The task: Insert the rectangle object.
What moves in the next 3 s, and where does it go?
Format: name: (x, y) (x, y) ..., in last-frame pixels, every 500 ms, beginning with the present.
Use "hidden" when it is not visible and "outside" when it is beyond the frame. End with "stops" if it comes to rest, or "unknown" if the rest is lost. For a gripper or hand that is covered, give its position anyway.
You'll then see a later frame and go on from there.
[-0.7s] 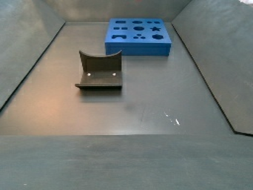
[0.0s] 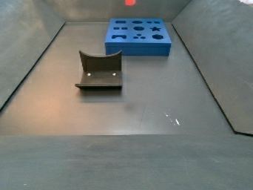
red rectangular peg: (130, 2) (122, 5) (124, 6) (126, 9) (125, 10) (122, 11) (121, 11)

